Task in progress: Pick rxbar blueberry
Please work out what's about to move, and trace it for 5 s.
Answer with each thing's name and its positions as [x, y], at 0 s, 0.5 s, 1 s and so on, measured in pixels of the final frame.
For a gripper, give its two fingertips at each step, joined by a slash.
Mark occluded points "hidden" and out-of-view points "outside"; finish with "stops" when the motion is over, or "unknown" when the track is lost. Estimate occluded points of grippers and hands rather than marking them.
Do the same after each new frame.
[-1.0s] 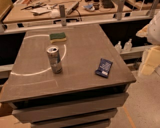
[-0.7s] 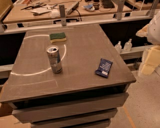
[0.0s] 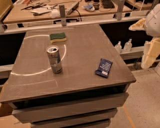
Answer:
robot gripper: [129, 29]/[143, 68] [122, 29]/[143, 65] [115, 30]/[142, 63] [108, 32]/[140, 63] [99, 39]/[132, 66] [91, 45]/[126, 67] [85, 49]/[122, 67] [83, 55]/[121, 67] [84, 59]/[123, 70] [89, 60]/[127, 70] [92, 56]/[129, 69]

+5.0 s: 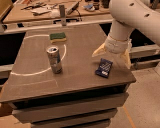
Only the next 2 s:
robot gripper: [92, 56]/[129, 69] [91, 58]/[124, 68] [94, 62]/[119, 69] [96, 62]/[115, 68] [98, 62]/[110, 66]

